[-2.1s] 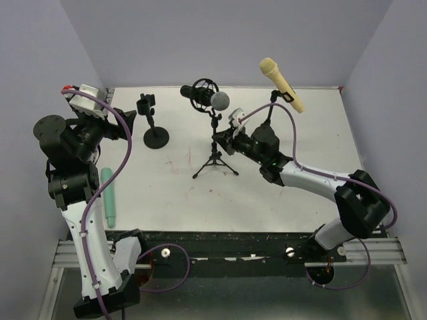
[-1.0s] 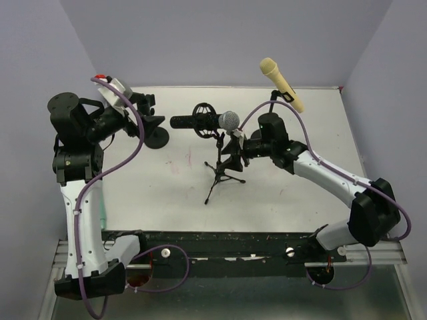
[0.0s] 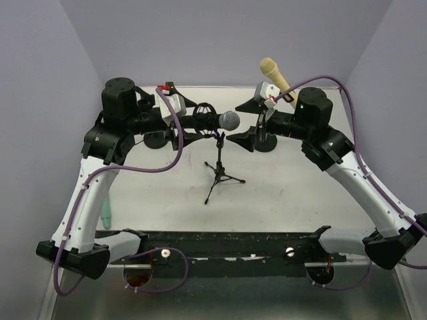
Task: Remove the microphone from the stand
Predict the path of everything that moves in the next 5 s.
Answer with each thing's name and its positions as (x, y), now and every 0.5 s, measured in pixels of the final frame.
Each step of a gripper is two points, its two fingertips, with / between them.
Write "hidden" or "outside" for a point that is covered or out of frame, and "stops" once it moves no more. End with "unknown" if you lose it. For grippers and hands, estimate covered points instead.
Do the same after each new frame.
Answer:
black microphone with silver head: (205, 121) (211, 120) (218, 119) (218, 120) (220, 120) (231, 120) (243, 121) (245, 122) (245, 120) (243, 114) (238, 108)
black tripod stand with shock mount: (219, 154) (223, 152) (227, 150) (232, 153) (237, 155) (238, 156) (236, 155) (234, 155) (234, 154) (235, 152) (231, 147)
robot's left gripper: (198, 106)/(205, 135) (200, 104)/(207, 132) (201, 105)/(209, 130) (219, 94)/(220, 127) (233, 114)/(231, 142) (230, 112)/(229, 137) (232, 106)/(233, 134) (254, 112)/(251, 138) (256, 115)/(255, 130) (251, 108)/(251, 122) (243, 101)/(245, 115)
robot's right gripper: (226, 136)/(234, 110) (220, 130)/(225, 112) (233, 128)/(239, 113) (234, 130)/(240, 114) (232, 130)/(237, 113) (244, 131)/(249, 113) (258, 131)/(265, 112) (258, 131)/(265, 112) (260, 141)/(272, 118) (255, 162)/(266, 142) (231, 151)/(239, 137)

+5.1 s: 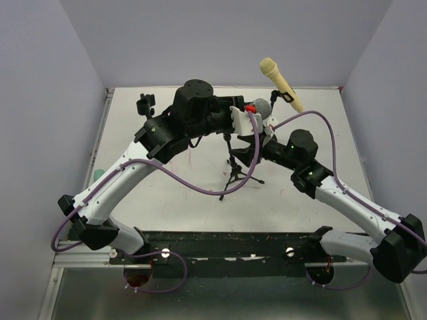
black microphone with silver head: (237, 107) (234, 105) (247, 118) (256, 124) (210, 122) (148, 149) (137, 185) stops
black tripod stand with shock mount: (230, 147) (227, 143) (222, 143) (220, 143) (225, 144) (230, 144) stops
robot's left gripper: (242, 101)/(244, 115) (240, 100)/(242, 114) (245, 103)/(246, 117) (269, 117)/(267, 130) (203, 81)/(209, 96) (149, 152)/(159, 158) (132, 179)/(142, 177) (134, 183)/(144, 179) (130, 184)/(147, 178) (127, 149)/(149, 150) (183, 101)/(198, 112)
robot's right gripper: (229, 150)/(237, 137) (224, 147)/(227, 141) (219, 143)/(219, 143) (217, 143)/(217, 142) (228, 157)/(236, 140) (243, 167)/(252, 149) (243, 169)/(252, 151) (244, 168)/(252, 150) (244, 168)/(252, 150) (245, 170)/(254, 154) (237, 171)/(246, 158)

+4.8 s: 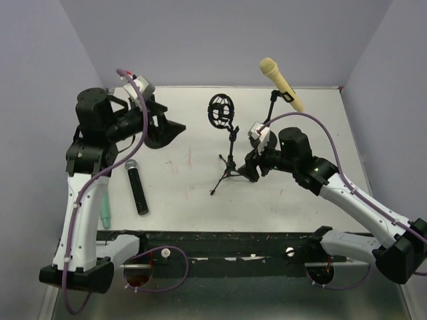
black tripod stand with shock mount: (230, 144) (230, 144) (232, 143) (219, 153) (217, 153) stops
robot's left gripper: (168, 108)/(185, 125) (201, 96)/(216, 104) (195, 107)/(210, 116) (191, 116)/(204, 134) (186, 118)/(199, 140) (186, 106)/(201, 127) (186, 101)/(202, 122) stops
robot's right gripper: (238, 169)/(247, 156) (232, 171)/(241, 159) (226, 146)/(230, 142) (213, 154)/(213, 152) (214, 165)/(215, 150) (225, 172)/(231, 165) (220, 170)/(225, 167) (219, 169)/(223, 167) (219, 164)/(221, 163) stops

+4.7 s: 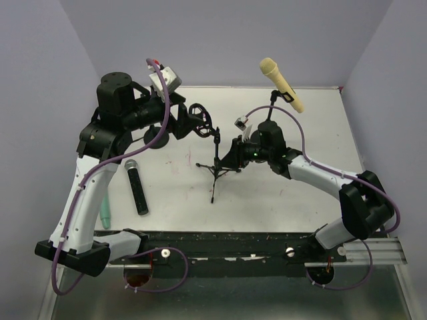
black tripod stand with shock mount: (215, 152) (216, 150) (217, 148) (224, 146) (228, 149) (225, 156) (225, 158) (225, 158) (221, 148) (205, 126) (197, 116)
robot's left gripper: (187, 100)/(203, 120) (187, 98)/(203, 118) (186, 98)/(203, 118) (186, 98)/(203, 118) (187, 98)/(203, 118) (188, 92)/(204, 112) (191, 109)/(205, 129) (189, 119)/(202, 139) (185, 120)/(199, 141) (162, 114)/(181, 130) (153, 114)/(173, 131)
robot's right gripper: (219, 163)/(222, 161) (220, 164)/(223, 162) (224, 160)/(225, 157) (230, 151)/(230, 147) (235, 161)/(236, 150) (243, 168)/(249, 148) (239, 169)/(246, 153) (223, 161)/(229, 146) (222, 147)/(223, 146) (200, 117)/(202, 115) (193, 119)/(203, 110)

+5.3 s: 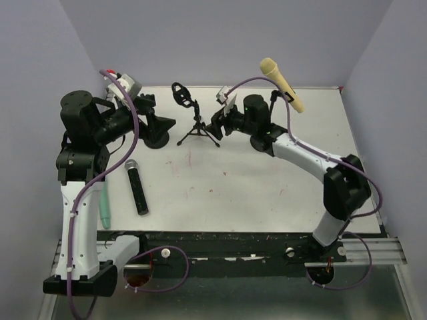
cream microphone: (282, 85) (282, 85) (282, 85) (281, 86) (260, 101) (234, 119) (235, 121) (236, 123) (235, 122) (237, 118) (238, 116)
black round-base stand with fork clip: (270, 121) (270, 121) (270, 121) (269, 122) (253, 140) (231, 156) stops
robot's left gripper: (157, 103)/(176, 120) (196, 118)/(207, 143) (203, 121)/(212, 146) (202, 121)/(211, 147) (204, 117)/(214, 142) (207, 124)/(218, 145) (216, 113)/(227, 132) (227, 108)/(236, 127) (215, 123)/(224, 144) (226, 127)/(232, 142) (233, 131)/(235, 138)
robot's right gripper: (204, 128)/(214, 115) (251, 96)/(264, 83) (275, 87)/(290, 73) (273, 91)/(279, 82) (249, 110)/(252, 100) (229, 131)/(230, 115) (232, 135)/(235, 115) (231, 135)/(235, 117) (225, 130)/(228, 112) (226, 124)/(228, 114) (227, 120)/(229, 111)

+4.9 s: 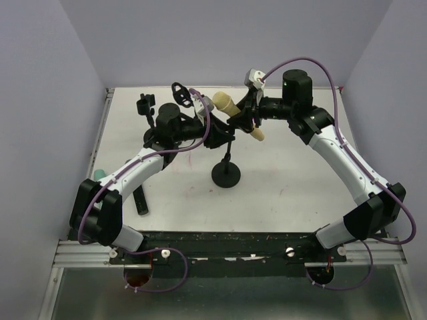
cream microphone: (238, 116) (239, 106) (251, 65) (256, 55) (247, 68) (238, 81) (237, 86) (238, 83) (238, 87) (168, 109) (97, 132)
black round-base stand with fork clip: (230, 153) (232, 153) (245, 148) stops
robot's left gripper: (232, 128)/(235, 137) (233, 132)/(234, 135) (232, 135)/(233, 138) (233, 146)/(233, 146) (223, 102)/(232, 123) (233, 89)/(240, 102) (237, 96)/(240, 103) (239, 94)/(243, 105) (241, 96)/(244, 102) (177, 84)/(184, 91) (93, 149)/(103, 149)
robot's right gripper: (227, 121)/(229, 112) (226, 117)/(229, 109) (233, 82)/(239, 74) (244, 56)/(252, 47) (234, 73)/(240, 64) (227, 83)/(230, 75) (226, 84)/(228, 76) (226, 80)/(229, 73) (224, 85)/(229, 75) (234, 112)/(245, 94) (230, 120)/(241, 103)

